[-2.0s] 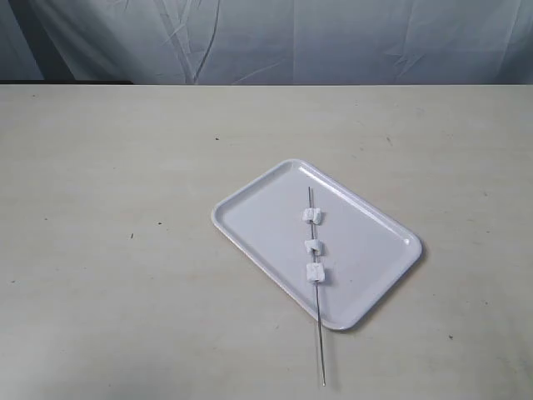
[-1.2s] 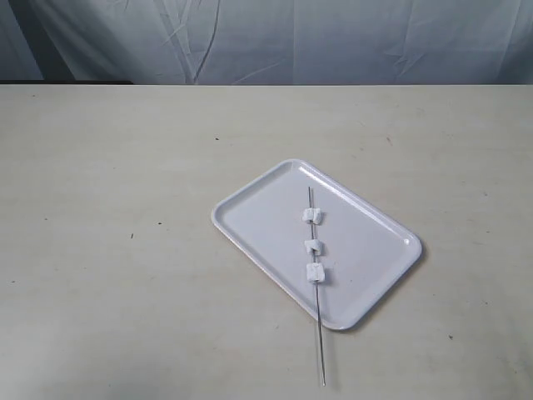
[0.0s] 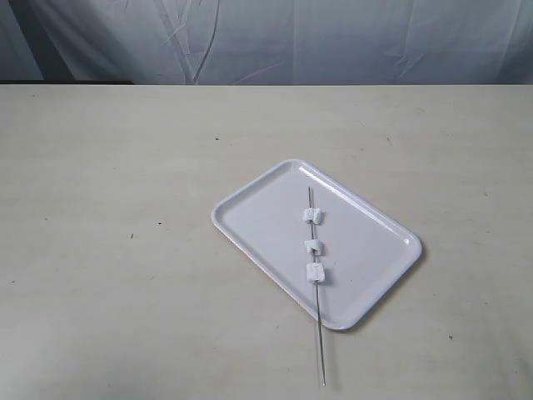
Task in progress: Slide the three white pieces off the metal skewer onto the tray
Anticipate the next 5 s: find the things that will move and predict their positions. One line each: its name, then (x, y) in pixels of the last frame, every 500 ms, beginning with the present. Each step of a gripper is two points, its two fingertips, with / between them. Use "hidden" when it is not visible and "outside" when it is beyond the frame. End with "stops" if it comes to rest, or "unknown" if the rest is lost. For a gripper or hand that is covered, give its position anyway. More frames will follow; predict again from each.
robot's left gripper: outside outside outside outside outside outside outside (78, 73)/(78, 73) (128, 135)/(128, 135) (167, 184)/(176, 180) (189, 208)/(205, 201)
robot's right gripper: outside outside outside outside outside outside outside (524, 66)/outside (409, 133)/(426, 141) (360, 198)/(387, 206) (324, 261)/(352, 263)

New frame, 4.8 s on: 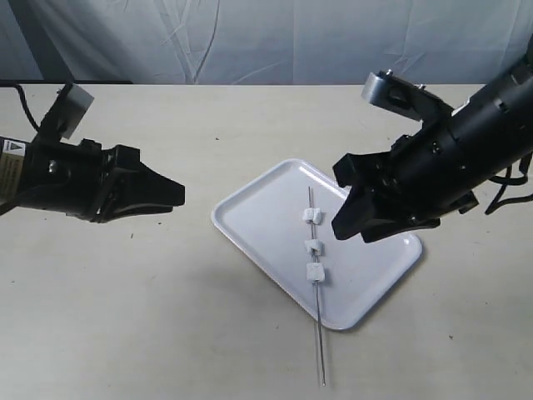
metal skewer: (316, 286) (316, 286) (316, 286) (316, 286) (316, 286) (311, 286) (299, 283) (292, 285) stops
medium white piece: (312, 216) (312, 216) (312, 216) (312, 216) (312, 216) (312, 216) (284, 212) (270, 214) (262, 218) stops
small white piece: (314, 247) (314, 247) (314, 247) (314, 247) (314, 247) (311, 246) (291, 243) (280, 246) (274, 248) stops
large white piece: (316, 273) (316, 273) (316, 273) (316, 272) (315, 272) (311, 272) (297, 269) (290, 272) stops
robot's left gripper: (174, 204)/(187, 196) (209, 206)/(226, 200) (214, 217)/(231, 210) (216, 219)/(233, 212) (217, 219)/(234, 213) stops
robot's right gripper: (335, 231)/(363, 235) (323, 298)/(353, 300) (315, 326)/(344, 328) (297, 351)/(327, 352) (291, 351)/(321, 353) (300, 349)/(312, 350) (308, 345)/(308, 345) (310, 344)/(315, 344) (307, 346)/(319, 345) (299, 341)/(321, 339) (305, 344)/(328, 341)

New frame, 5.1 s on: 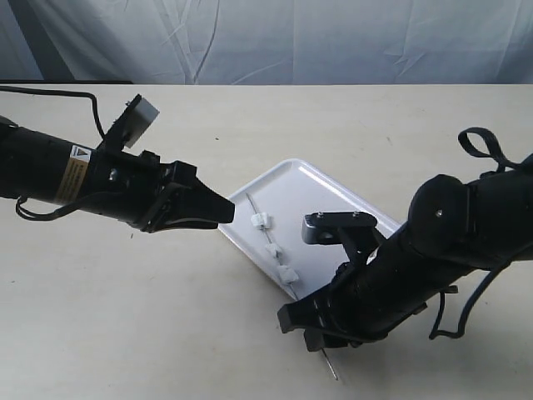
metal skewer: (291, 287) (291, 287) (290, 287) (289, 283) (288, 259) (321, 229) (333, 221) stops
medium white piece: (261, 221) (261, 221) (261, 220) (259, 216) (247, 185) (279, 149) (294, 138) stops
small white piece: (274, 251) (273, 250) (273, 250) (271, 245) (262, 216) (298, 185) (312, 177) stops
large white piece: (287, 274) (286, 274) (286, 274) (284, 270) (279, 242) (315, 215) (330, 210) (330, 210) stops
robot's left gripper: (220, 222)/(236, 215) (220, 222)/(236, 215) (220, 222)/(236, 215) (220, 222)/(236, 215) (241, 189)/(254, 176) (252, 158)/(267, 140) (275, 142)/(287, 116) (289, 147)/(301, 127) (288, 136)/(300, 117) (290, 148)/(302, 129) (294, 145)/(302, 131)
robot's right gripper: (305, 344)/(328, 341) (298, 357)/(321, 352) (310, 358)/(312, 358) (309, 354)/(311, 354) (305, 329)/(307, 329) (363, 298)/(365, 297) (359, 304)/(360, 304) (357, 303)/(358, 303) stops

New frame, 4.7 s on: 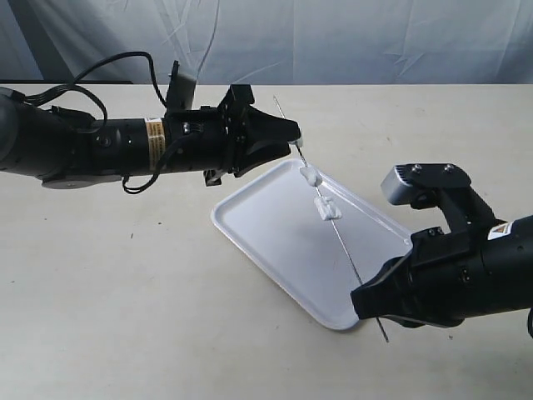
metal skewer: (331, 219) (333, 216) (334, 213) (336, 213) (342, 225) (349, 237) (351, 223) stops
medium white piece: (292, 137) (294, 133) (296, 129) (299, 127) (293, 111) (279, 104) (271, 173) (281, 212) (274, 214) hidden (272, 218)
small white piece: (311, 176) (312, 173) (314, 170) (317, 171) (324, 181) (332, 190) (336, 176) stops
large white piece: (327, 208) (329, 205) (330, 203) (333, 204) (339, 216) (346, 227) (349, 215) stops
robot's left gripper: (293, 147)/(303, 129) (297, 141)/(300, 134) (299, 133)/(302, 128) (301, 127)/(302, 125) (303, 114)/(304, 112) (279, 95)/(280, 93) (278, 190)/(280, 189) (282, 212)/(299, 202) (273, 221)/(301, 204) (274, 228)/(306, 223) (261, 197)/(293, 195)
robot's right gripper: (355, 302)/(356, 302) (354, 302)/(356, 302) (355, 299)/(356, 299) (354, 302)/(356, 302) (367, 331)/(368, 330) (367, 331)/(368, 331) (367, 321)/(368, 321) (366, 321)/(368, 320) (365, 321)/(366, 320) (365, 321)/(366, 321) (364, 325)/(365, 324)

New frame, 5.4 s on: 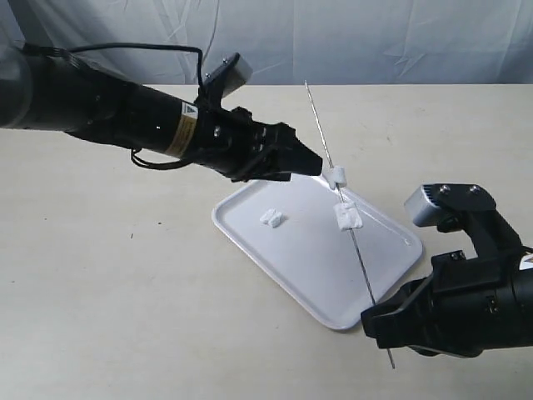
metal skewer: (351, 224) (348, 185) (348, 186) (347, 186) (347, 186) (346, 188) (347, 186) (348, 180) (352, 183) (359, 226) (358, 249)
small white piece: (335, 177) (335, 139) (335, 142) (336, 143) (336, 143) (335, 144) (336, 142) (337, 136) (339, 128) (325, 110) (279, 88)
large white piece: (348, 216) (346, 180) (346, 181) (346, 182) (346, 181) (345, 182) (346, 181) (347, 175) (351, 180) (358, 223) (355, 240)
robot's left gripper: (294, 177)/(325, 170) (284, 147)/(299, 114) (331, 158)/(348, 123) (330, 152)/(344, 126) (332, 155)/(346, 132) (338, 155)/(349, 140) (341, 147)/(345, 140) (341, 137)/(344, 134) (344, 126)/(346, 123) (334, 106)/(336, 103) (281, 88)/(283, 85)
robot's right gripper: (363, 324)/(365, 323) (357, 288)/(359, 288) (358, 284)/(359, 284) (357, 286)/(358, 286) (356, 286)/(358, 285) (356, 288)/(357, 288) (357, 286)/(358, 286) (357, 282)/(358, 282) (355, 281)/(357, 281) (367, 335)/(369, 335) (367, 351)/(368, 350)

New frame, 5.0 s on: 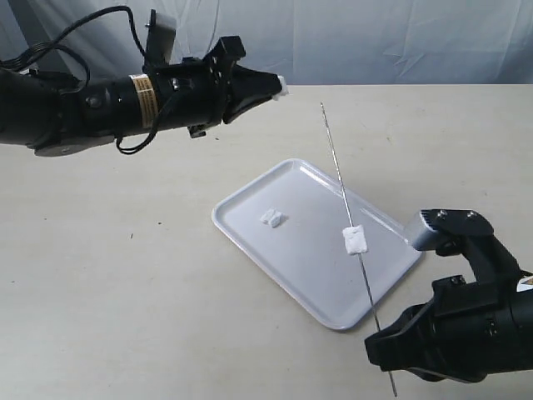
metal skewer: (358, 249) (356, 207) (357, 204) (357, 188) (356, 172) (355, 146) (351, 144) (344, 144) (341, 141) (345, 136) (347, 131)
small white piece: (279, 88) hidden (309, 239) (315, 239) (322, 238) stops
large white piece: (355, 240) (354, 202) (356, 199) (355, 185) (355, 170) (355, 155) (351, 156) (344, 156) (341, 152) (344, 148) (346, 142)
robot's left gripper: (281, 88)/(283, 85) (279, 211)/(281, 210) (306, 234)/(320, 229) (297, 194)/(318, 180) (294, 171)/(302, 164) (316, 149)/(328, 140) (353, 170)/(368, 164) (335, 160)/(350, 153) (343, 153)/(353, 144) (346, 151)/(349, 149) (348, 145)/(349, 144)
robot's right gripper: (367, 351)/(368, 350) (359, 316)/(360, 316) (360, 312)/(361, 312) (362, 315)/(364, 315) (346, 285)/(347, 285) (335, 267)/(337, 267) (332, 271)/(333, 271) (320, 271)/(321, 271) (319, 269)/(320, 269) (321, 266)/(322, 266) (321, 265)/(322, 265)

